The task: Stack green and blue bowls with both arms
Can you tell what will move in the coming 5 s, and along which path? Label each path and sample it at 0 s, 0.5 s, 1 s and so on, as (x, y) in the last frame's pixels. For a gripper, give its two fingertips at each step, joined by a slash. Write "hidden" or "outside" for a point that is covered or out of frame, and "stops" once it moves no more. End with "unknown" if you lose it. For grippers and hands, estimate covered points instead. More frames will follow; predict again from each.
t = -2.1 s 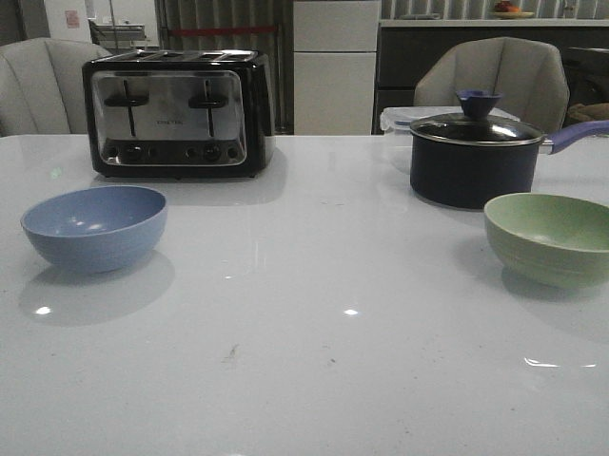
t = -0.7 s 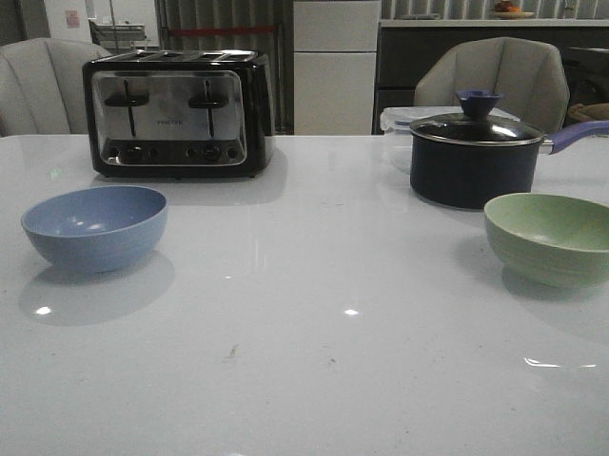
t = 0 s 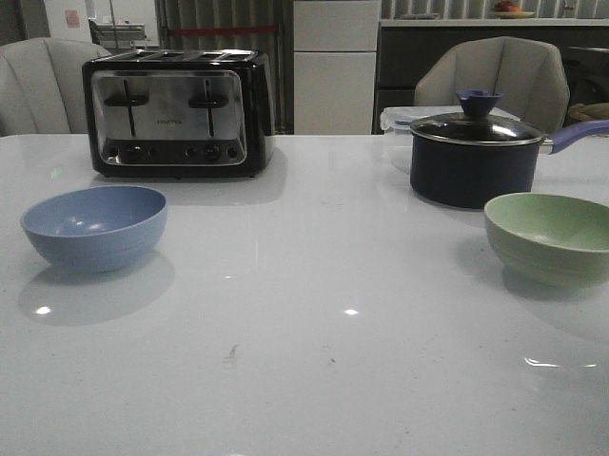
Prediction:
green bowl: (551, 240) (551, 240) (551, 240) (551, 240) (538, 231) (448, 214) (304, 281) (296, 299) stops
robot's right gripper: outside outside outside outside outside (468, 192)/(484, 191) (346, 263)/(361, 257) (327, 274)/(365, 260) (374, 110)/(424, 101) (595, 88)/outside outside

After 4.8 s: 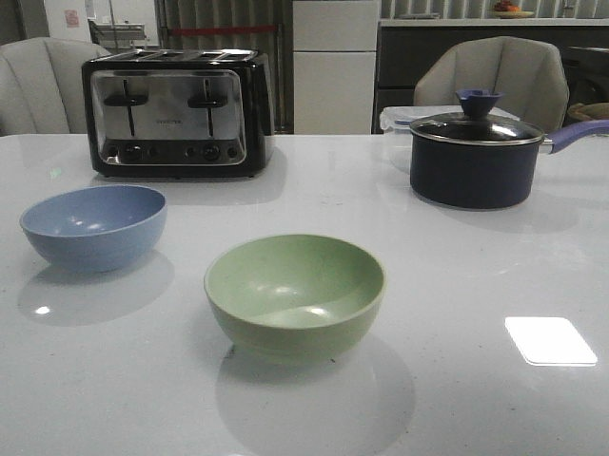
blue bowl: (94, 229) (94, 229) (94, 228) (103, 182) (131, 123) (198, 170) (262, 230) (295, 267) (297, 275) stops
robot's left gripper: outside outside (10, 221)/(66, 222) (38, 234)/(53, 234) (72, 113)/(85, 113) (200, 114)/(212, 115) (232, 210)/(244, 211) (236, 250)/(257, 254) (212, 157)/(252, 160) outside/(10, 67) outside

